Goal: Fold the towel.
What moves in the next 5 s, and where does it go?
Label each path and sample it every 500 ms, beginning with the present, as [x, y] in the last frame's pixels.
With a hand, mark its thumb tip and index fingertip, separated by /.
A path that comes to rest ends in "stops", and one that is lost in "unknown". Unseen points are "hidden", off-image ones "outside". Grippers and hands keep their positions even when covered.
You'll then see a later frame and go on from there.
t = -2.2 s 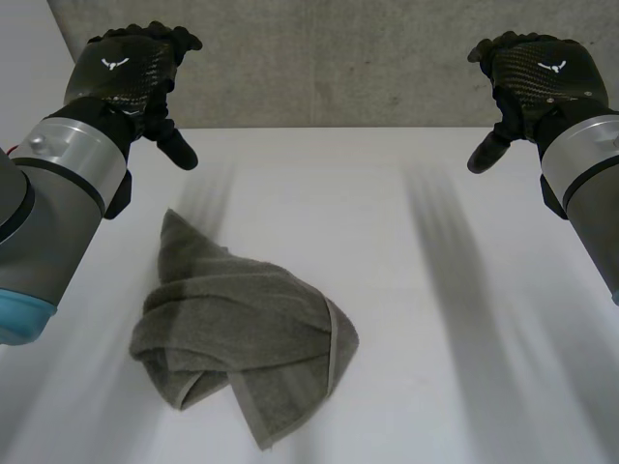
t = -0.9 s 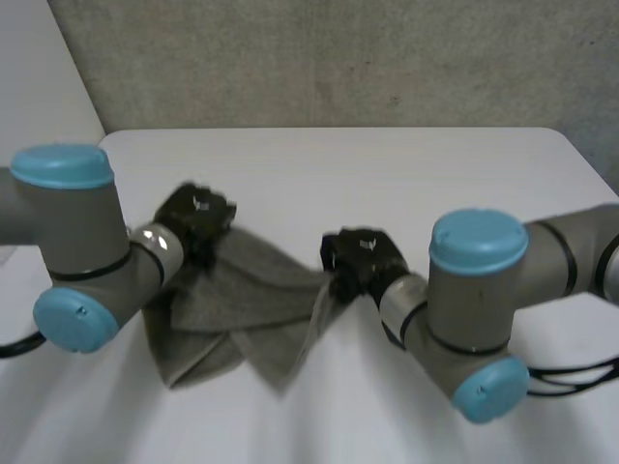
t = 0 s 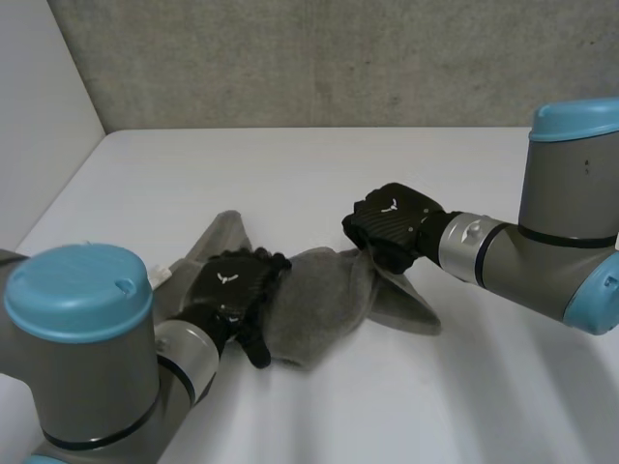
grey towel: [285, 295] [285, 295] [285, 295] [285, 226] [285, 140] [273, 218] [264, 255] [258, 263] [251, 272] stops
left robot hand: [263, 363]/[287, 266] [228, 273]/[258, 185] [212, 283]/[243, 222] [205, 204]/[230, 154] [198, 97]/[217, 53] [211, 225]/[233, 184] [205, 301]/[230, 255] [185, 341]/[214, 286] [165, 381]/[198, 316] [185, 362]/[214, 308] [197, 361]/[225, 311]
right robot hand: [385, 270]/[356, 244] [416, 291]/[388, 222] [422, 314]/[402, 245] [435, 210]/[418, 158] [453, 73]/[437, 41] [414, 218]/[387, 184] [403, 283]/[372, 249] [410, 295]/[381, 262] [418, 306]/[389, 276] stops

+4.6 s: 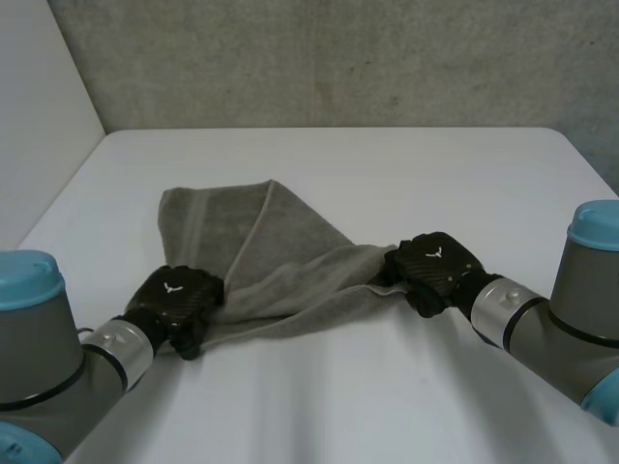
grey towel: [251, 272] [251, 272] [251, 272] [261, 259] [310, 191] [324, 195] [329, 214] [334, 228] [336, 230] stops
left robot hand: [192, 355]/[219, 304] [199, 364]/[227, 313] [206, 368]/[235, 318] [202, 330]/[230, 293] [162, 139]/[187, 95] [171, 157]/[191, 115] [190, 219]/[206, 183] [204, 267]/[217, 235] [200, 266]/[213, 235] [196, 265]/[210, 235] [192, 264]/[206, 234]
right robot hand: [418, 308]/[389, 277] [418, 309]/[389, 278] [419, 309]/[389, 278] [424, 286]/[394, 255] [490, 95]/[465, 63] [471, 134]/[446, 101] [434, 222]/[407, 189] [409, 292]/[381, 258] [427, 305]/[399, 270] [444, 317]/[417, 282] [456, 325]/[429, 289]

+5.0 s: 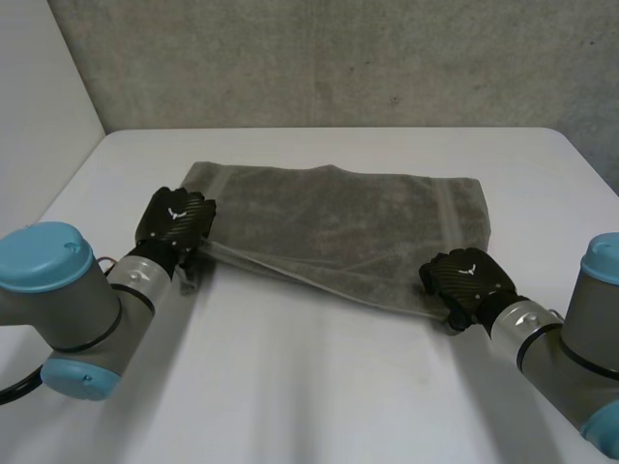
grey towel: [339, 232] [336, 229] [336, 229] [336, 229] [334, 227] [333, 223] [329, 210] [339, 217] [351, 246] [334, 229] [325, 220]
left robot hand: [192, 264]/[206, 234] [190, 258]/[204, 229] [189, 258]/[204, 228] [189, 259]/[205, 229] [185, 263]/[200, 231] [179, 267]/[193, 234] [160, 239]/[172, 206] [142, 203]/[156, 173] [153, 225]/[170, 199] [162, 243]/[177, 215] [165, 256]/[177, 227]
right robot hand: [456, 326]/[428, 290] [464, 303]/[445, 263] [457, 313]/[437, 276] [451, 312]/[430, 272] [463, 299]/[444, 259] [479, 283]/[463, 247] [502, 245]/[486, 209] [530, 202]/[507, 171] [528, 217]/[497, 192] [492, 253]/[462, 222] [486, 287]/[456, 252]

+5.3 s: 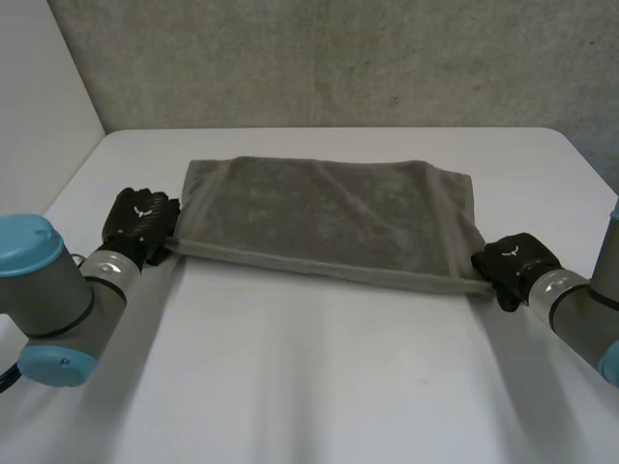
grey towel: [327, 221] [326, 228] [332, 239] [339, 258] [340, 249] [339, 249] [339, 249] [340, 249] [345, 250] [367, 252] [403, 261]
left robot hand: [160, 261]/[172, 231] [158, 279]/[177, 246] [133, 281]/[155, 247] [134, 265]/[155, 234] [165, 232]/[182, 191] [154, 242]/[176, 174] [157, 258]/[177, 181] [162, 272]/[180, 191] stops
right robot hand: [508, 306]/[479, 269] [511, 304]/[481, 266] [545, 284]/[516, 253] [556, 258]/[529, 232] [518, 232]/[493, 190] [525, 260]/[492, 195] [532, 273]/[506, 225] [535, 283]/[517, 255] [540, 289]/[522, 258] [566, 262]/[548, 234] [528, 211]/[505, 178]

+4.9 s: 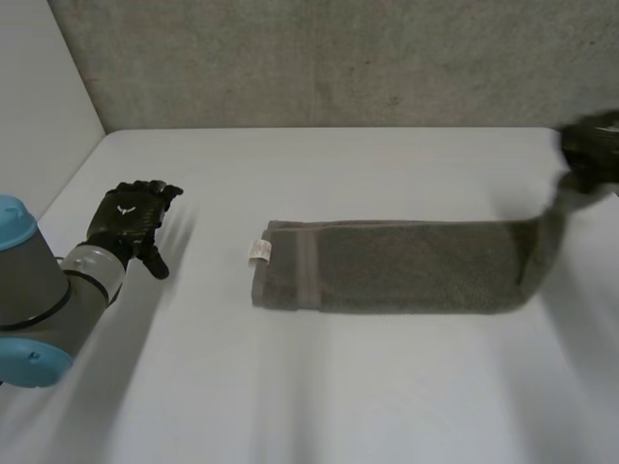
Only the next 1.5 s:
grey towel: [416, 261] [350, 263] stops
left robot hand: [163, 275]/[181, 191] [176, 276]/[196, 192] [216, 282]/[242, 197] [255, 287]/[287, 201]
right robot hand: [580, 188]/[565, 158] [320, 305]/[265, 261] [385, 290]/[343, 247] [451, 276]/[422, 234]

